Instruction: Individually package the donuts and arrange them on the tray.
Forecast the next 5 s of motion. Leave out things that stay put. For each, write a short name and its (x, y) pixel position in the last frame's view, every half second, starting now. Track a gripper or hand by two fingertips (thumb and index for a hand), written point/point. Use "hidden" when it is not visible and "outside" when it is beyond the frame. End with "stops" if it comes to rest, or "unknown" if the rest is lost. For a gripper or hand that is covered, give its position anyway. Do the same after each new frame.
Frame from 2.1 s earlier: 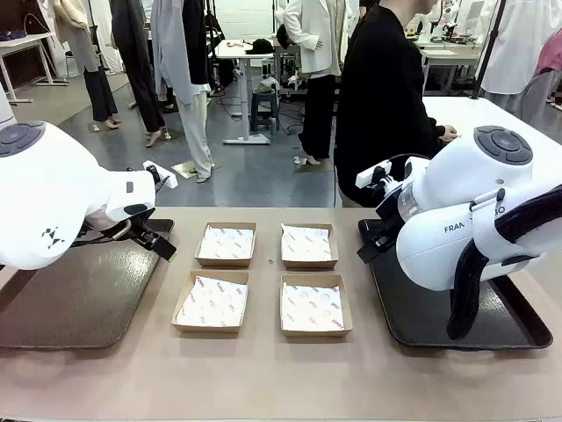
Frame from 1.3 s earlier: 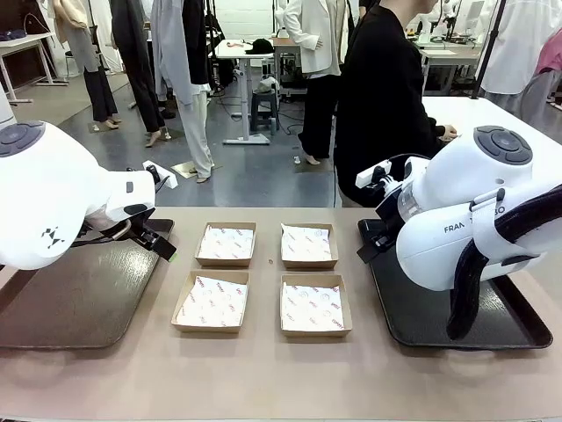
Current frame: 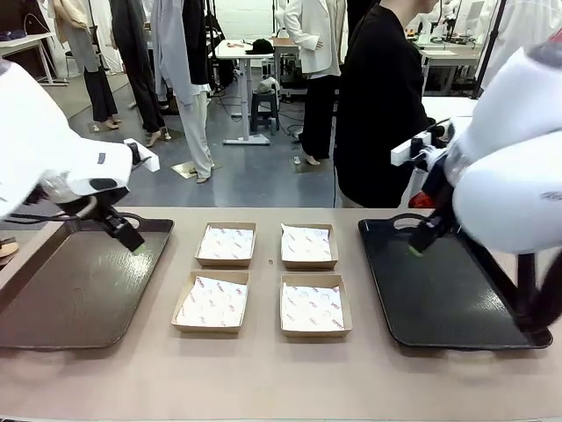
red glazed donut: hidden hidden hidden (462, 142) (449, 149) (417, 151) (331, 153) (272, 152) (255, 160) (249, 164) (239, 170)
yellow sprinkled donut: hidden hidden hidden (461, 129) (459, 138) (443, 144) (369, 152) (313, 156) (298, 166) (296, 171) (291, 171)
purple sprinkled donut: hidden hidden hidden (427, 136) (415, 141) (391, 141) (321, 139) (278, 138) (268, 146) (260, 148) (242, 150)
chocolate sprinkled donut: hidden hidden hidden (428, 127) (426, 132) (416, 135) (355, 139) (314, 142) (306, 150) (302, 152) (288, 151)
small black serving tray: hidden hidden (448, 141) (447, 140) (441, 146) (423, 149) (346, 152) (295, 155) (279, 164) (275, 167) (264, 169)
hand on the left: outside outside (466, 156)/(465, 165) (454, 155)/(450, 161) (426, 158)/(419, 163) (386, 155)/(378, 159) (299, 150)/(292, 155) (245, 147)/(239, 149) (230, 153)/(223, 156) (220, 156)/(213, 160) (203, 164)/(195, 167)
hand on the right: outside outside (432, 131)/(440, 131) (439, 124)/(447, 125) (450, 128)/(458, 130) (450, 136)/(458, 139) (387, 147)/(394, 149) (343, 154)/(351, 158) (334, 166)/(341, 171) (335, 168)/(342, 173) (325, 164)/(334, 170)
robot's left gripper: (139, 252)/(110, 227) (120, 257)/(91, 231) (127, 252)/(105, 247) (105, 193)/(105, 228) (49, 204)/(58, 246) (9, 225)/(17, 266) (3, 228)/(10, 269) stops
robot's right gripper: (447, 226)/(415, 252) (480, 240)/(445, 266) (470, 250)/(437, 257) (499, 241)/(485, 203) (548, 266)/(542, 220) outside outside stops

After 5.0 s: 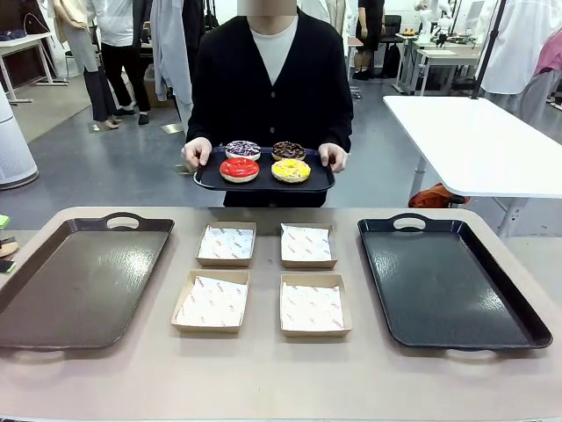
red glazed donut: (239, 170) (232, 176) (233, 178) (244, 171) (253, 170) (259, 166) (261, 162) stops
yellow sprinkled donut: (291, 171) (284, 175) (284, 178) (295, 171) (304, 171) (309, 168) (309, 165) (308, 162) stops
purple sprinkled donut: (242, 150) (235, 156) (235, 156) (247, 151) (256, 150) (261, 148) (263, 146) stops
chocolate sprinkled donut: (288, 151) (281, 156) (282, 156) (292, 152) (300, 152) (305, 150) (306, 148) stops
small black serving tray: (264, 169) (257, 174) (258, 175) (269, 170) (278, 169) (284, 166) (285, 163) (283, 161) stops
hand on the left: (203, 164)/(195, 167) (196, 170)/(188, 173) (197, 171)/(189, 174) (207, 164)/(200, 169) (217, 163)/(210, 166) (223, 160)/(216, 164) (225, 157)/(218, 161) stops
hand on the right: (325, 164)/(334, 170) (317, 169)/(327, 173) (318, 170)/(328, 174) (328, 165)/(337, 170) (333, 164)/(345, 170) (337, 161)/(348, 166) (340, 159)/(349, 162) stops
robot's left gripper: (4, 229)/(11, 270) (4, 229)/(11, 270) (4, 229)/(11, 270) (4, 228)/(11, 269) (68, 188)/(50, 223) (149, 219)/(111, 231) (192, 266)/(152, 262) (201, 284)/(160, 283) (202, 287)/(161, 287) (203, 287)/(161, 287) (199, 296)/(157, 292)

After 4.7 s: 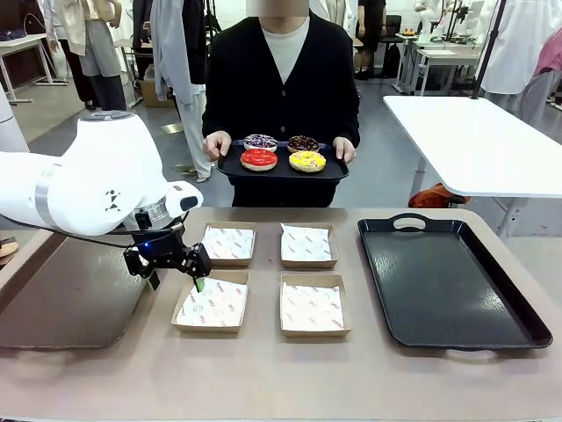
paper-lined cardboard box: (212, 302) (212, 302) (212, 302) (214, 302) (215, 302) (218, 251) (214, 219) (216, 218) (224, 205) (231, 196) (233, 195)
red glazed donut: (258, 159) (257, 159) (257, 159) (256, 157) (257, 156) (258, 155) (260, 159) (260, 153) (259, 150) (259, 151) (258, 147)
hand on the left: (222, 155)/(215, 158) (222, 154)/(215, 158) (222, 153)/(214, 157) (221, 152)/(214, 156) (221, 151)/(214, 156) (223, 148)/(216, 153) (219, 143)/(213, 149) (234, 143)/(238, 143) (241, 143)/(250, 141) (244, 153)/(256, 152) (243, 153)/(258, 154)
hand on the right: (339, 158)/(346, 161) (335, 157)/(344, 161) (333, 156)/(343, 160) (334, 155)/(343, 158) (330, 149)/(342, 157) (334, 145)/(343, 156) stops
robot's left gripper: (201, 289)/(159, 288) (203, 297)/(161, 294) (193, 301)/(181, 301) (194, 302)/(183, 302) (188, 301)/(188, 301) (187, 242)/(187, 242) (182, 213)/(182, 213) (183, 213)/(183, 213) (195, 200)/(195, 200) (203, 194)/(203, 194) (204, 193)/(204, 193)

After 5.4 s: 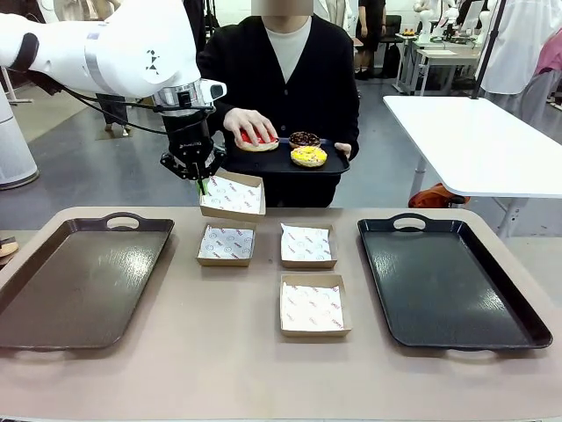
paper-lined cardboard box: (233, 195) (233, 196) (233, 198) (230, 196) (218, 191) (174, 186) (135, 210) (125, 217) (116, 225) (112, 229) (106, 235)
red glazed donut: (257, 140) (245, 177) (236, 198) (236, 197) (225, 193) (184, 187) (146, 211) (137, 217) (128, 224) (124, 229) (116, 236)
yellow sprinkled donut: (308, 156) (310, 156) (313, 156) (307, 160) (301, 164) (296, 164) (302, 161) (311, 159) (321, 158) (320, 158) (315, 157)
purple sprinkled donut: (262, 140) (263, 141) (263, 142) (258, 146) (252, 149) (248, 149) (253, 146) (264, 144) (274, 142) (272, 142) (267, 142)
chocolate sprinkled donut: (304, 141) (305, 141) (305, 141) (299, 145) (294, 149) (290, 149) (295, 147) (306, 145) (316, 144) (314, 144) (308, 144)
small black serving tray: (284, 156) (285, 156) (287, 156) (281, 160) (274, 164) (271, 164) (278, 161) (287, 159) (297, 157) (296, 157) (290, 157)
hand on the left: (240, 143)/(256, 145) (225, 181)/(239, 184) (216, 193)/(228, 199) (214, 169)/(217, 176) (210, 154)/(203, 161) (209, 156)/(203, 161) (215, 152)/(211, 161) (226, 150)/(221, 158) (236, 147)/(232, 156) (234, 146)/(230, 156) (228, 146)/(225, 156)
hand on the right: (335, 145)/(345, 156) (336, 145)/(345, 155) (336, 143)/(347, 153) (331, 148)/(342, 157) (325, 152)/(335, 161) (321, 152)/(332, 161) (327, 150)/(337, 160) (336, 150)/(347, 160) (346, 150)/(357, 160) (345, 150)/(355, 160) (339, 149)/(350, 159)
robot's left gripper: (204, 193)/(204, 193) (204, 193)/(204, 193) (204, 193)/(204, 193) (204, 193)/(204, 193) (195, 185)/(195, 185) (146, 181)/(146, 181) (99, 212)/(98, 212) (86, 225)/(86, 225) (86, 223)/(86, 223) (85, 225)/(85, 225) (77, 228)/(77, 228)
robot's right gripper: outside outside outside outside outside (530, 204)/(481, 173) (436, 246)/(386, 236) (408, 266)/(361, 258) (406, 265)/(359, 258) (405, 268)/(359, 262) (388, 290)/(341, 288)

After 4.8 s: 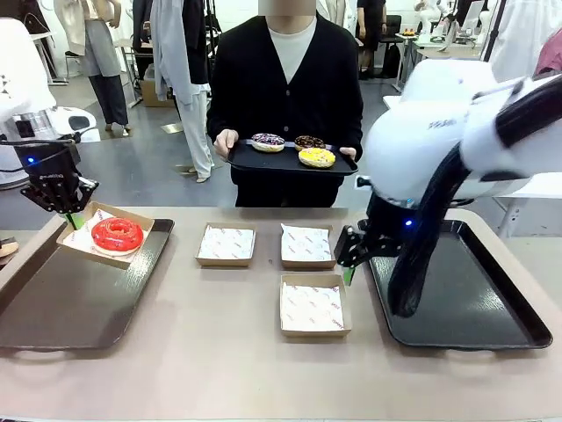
paper-lined cardboard box: (106, 236) (104, 234) (113, 236) (115, 236) (120, 232) (125, 231) (131, 232) (133, 234) (132, 238) stops
red glazed donut: (117, 236) (115, 235) (123, 236) (125, 236) (130, 232) (133, 231) (139, 232) (141, 234) (139, 237) stops
robot's left gripper: (77, 228)/(77, 228) (77, 227)/(76, 227) (88, 231)/(88, 231) (88, 231)/(88, 231) (94, 227)/(93, 227) (98, 226)/(98, 226) (105, 225)/(104, 225) (113, 227)/(104, 227) (119, 225)/(99, 226) (123, 223)/(92, 224) (127, 219)/(90, 223)
robot's right gripper: (396, 283)/(348, 280) (378, 293)/(332, 291) (367, 291)/(324, 287) (366, 290)/(324, 286) (367, 297)/(324, 291) (365, 305)/(322, 301) (366, 304)/(322, 301) (360, 306)/(329, 304) (354, 307)/(336, 306) (346, 307)/(343, 307) (343, 302)/(343, 302)

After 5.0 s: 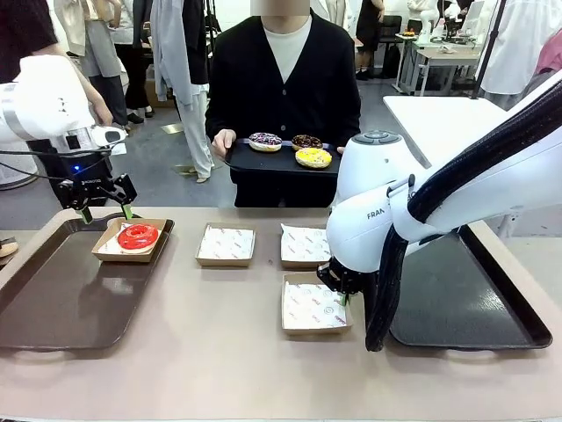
paper-lined cardboard box: (316, 303) (315, 262) (319, 213) (307, 191) (306, 186) (303, 180) stops
yellow sprinkled donut: (313, 158) (313, 159) (311, 160) (306, 158) (302, 157) (295, 144) (287, 144) (296, 165) (300, 175) (302, 180) (302, 180)
purple sprinkled donut: (265, 142) (265, 141) (264, 141) (261, 141) (259, 142) (257, 143) (259, 143) (260, 144) (259, 145) (256, 147) (249, 146)
chocolate sprinkled donut: (306, 143) (306, 143) (305, 143) (302, 143) (300, 144) (299, 145) (300, 145) (300, 145) (300, 146) (298, 147) (291, 148)
small black serving tray: (288, 157) (288, 157) (285, 157) (281, 158) (278, 159) (278, 159) (281, 159) (283, 159) (282, 160) (278, 162) (269, 161)
hand on the left: (227, 147)/(224, 156) (227, 145)/(222, 156) (233, 139)/(230, 153) (271, 141)/(285, 140) (281, 154)/(295, 153) (279, 149)/(297, 148) (270, 154)/(287, 151) (266, 167)/(277, 169) (247, 150)/(246, 157) (214, 148)/(211, 164) (210, 153)/(205, 162)
robot's left gripper: (127, 219)/(90, 223) (92, 209)/(65, 230) (34, 215)/(30, 248) (6, 198)/(9, 238) outside stops
robot's right gripper: (343, 302)/(343, 302) (347, 258)/(347, 257) (352, 208)/(351, 207) (335, 188)/(334, 187) (332, 179)/(331, 179) stops

